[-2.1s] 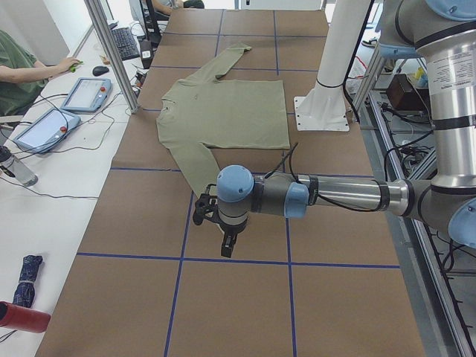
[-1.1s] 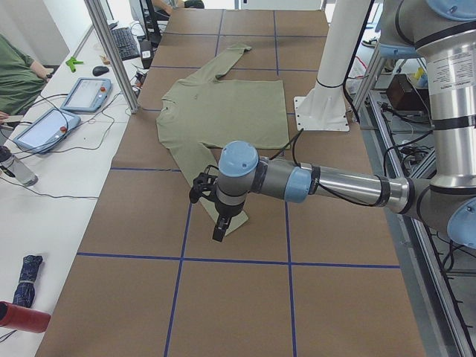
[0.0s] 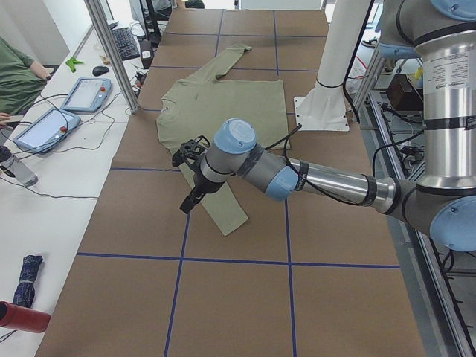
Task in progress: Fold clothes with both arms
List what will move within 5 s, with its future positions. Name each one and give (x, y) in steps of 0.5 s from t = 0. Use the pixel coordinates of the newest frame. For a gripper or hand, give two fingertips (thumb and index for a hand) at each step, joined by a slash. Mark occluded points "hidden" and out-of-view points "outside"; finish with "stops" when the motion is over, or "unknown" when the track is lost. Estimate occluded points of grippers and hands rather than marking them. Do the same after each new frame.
robot's right gripper: (235, 7)/(236, 3) (234, 21)/(236, 19) (236, 34)/(238, 32) (238, 43)/(240, 40) (239, 46)/(240, 43) (238, 46)/(240, 43) (238, 45)/(238, 44) (235, 41)/(235, 40) (220, 34)/(220, 33) (200, 46)/(200, 45) (178, 73)/(179, 73)

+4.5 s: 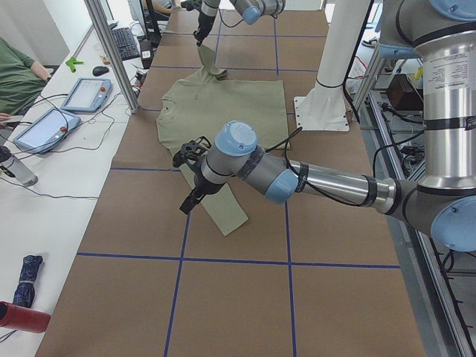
robot's left gripper: (186, 210)/(203, 191) (186, 212)/(204, 193) (187, 214)/(204, 195) (186, 214)/(204, 195) (186, 214)/(203, 194) (173, 211)/(192, 192) (167, 190)/(188, 175) (186, 189)/(201, 173) (208, 201)/(222, 186) (225, 213)/(239, 200) (234, 219)/(248, 207)
robot's right gripper: (198, 48)/(198, 48) (178, 75)/(178, 74) (183, 89)/(183, 89) (185, 92)/(185, 92) (187, 98)/(190, 97) (178, 94)/(190, 86) (172, 62)/(180, 54) (182, 23)/(184, 15) (201, 3)/outside (216, 2)/outside (217, 2)/outside

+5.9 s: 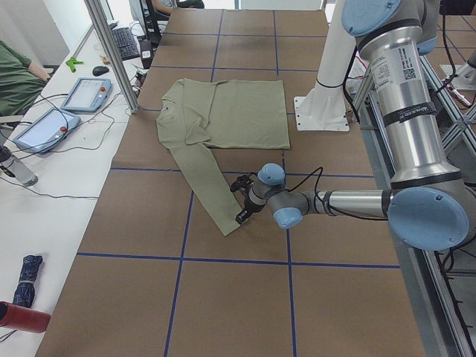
olive green long-sleeve shirt: (218, 127) (218, 127) (218, 127) (219, 124) (220, 121) (221, 118) (222, 116) stops
robot's left gripper: (239, 223)/(248, 215) (241, 221)/(245, 217) (235, 211)/(235, 211) (214, 183)/(214, 183) (190, 137)/(190, 137) (185, 92)/(185, 92) (202, 73)/(202, 73) (215, 73)/(215, 72) (223, 69)/(224, 68) (211, 82)/(219, 70) (198, 100)/(209, 90)
robot's right gripper: (217, 2)/outside (218, 2)/outside (218, 2)/outside (218, 3)/outside (219, 3)/outside (219, 3)/outside (219, 3)/outside (219, 3)/outside (219, 3)/outside (215, 8)/(212, 2) (207, 32)/(206, 26)

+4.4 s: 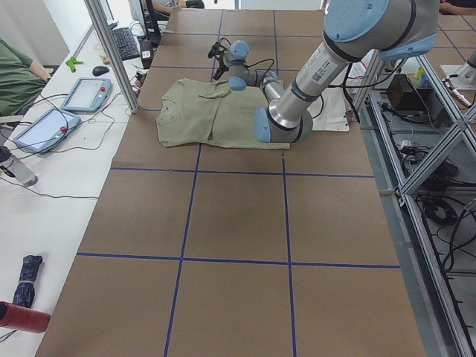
robot's left gripper: (215, 78)/(222, 67) (200, 97)/(211, 87) (192, 120)/(205, 109) (190, 143)/(206, 130) (194, 147)/(210, 134) stops
robot's right gripper: (216, 6)/outside (208, 26)/(207, 19) (206, 56)/(207, 48) (209, 81)/(210, 69) (208, 97)/(209, 85) (212, 101)/(212, 89) (216, 101)/(214, 91) (217, 100)/(216, 92) (216, 94)/(216, 94) (209, 83)/(209, 83) (204, 81)/(203, 75)

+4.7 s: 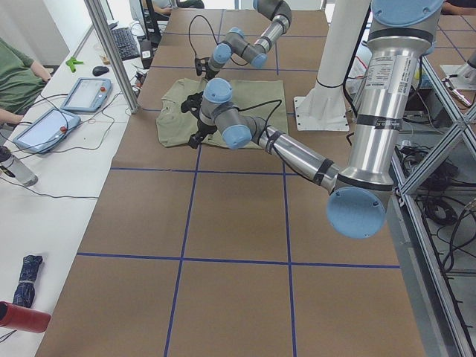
robot's left gripper: (195, 147)/(211, 134) (195, 146)/(210, 133) (196, 143)/(209, 128) (209, 139)/(215, 120) (238, 138)/(239, 119) (262, 141)/(258, 126) (278, 143)/(274, 130) (287, 147)/(283, 134) (288, 149)/(284, 136) (290, 149)/(286, 137) (289, 146)/(287, 141)
robot's right gripper: (207, 78)/(207, 78) (202, 81)/(201, 73) (206, 70)/(208, 61) (223, 57)/(229, 57) (241, 58)/(248, 58) (251, 65)/(258, 65) (254, 67)/(261, 67) stops

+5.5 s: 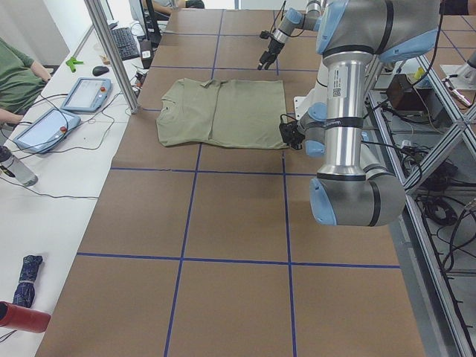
olive green long-sleeve shirt: (223, 114) (223, 113) (223, 113) (222, 112) (222, 112) (222, 112) (224, 111) (226, 108) (223, 108) (216, 111) (210, 113)
hand on the right: outside outside outside (4, 39)/(1, 33) (3, 35)/(1, 28) (1, 31)/(1, 23) (1, 28)/(1, 20) (1, 27)/(1, 19) stops
robot's left gripper: (288, 144)/(288, 144) (287, 140)/(287, 139) (286, 131)/(285, 130) (285, 129)/(285, 128) (285, 128)/(285, 128) (285, 128)/(285, 128) (286, 121)/(286, 121) (295, 98)/(294, 98) (277, 91)/(277, 91) (233, 103)/(233, 103) (205, 109)/(205, 109)
robot's right gripper: (259, 70)/(265, 70) (263, 74)/(269, 73) (271, 79)/(277, 77) (277, 82)/(282, 79) (278, 84)/(282, 81) (279, 84)/(281, 83) (279, 79)/(279, 79) (284, 53)/(284, 53) (270, 46)/(270, 46) (242, 53)/(242, 53) (213, 57)/(213, 57)

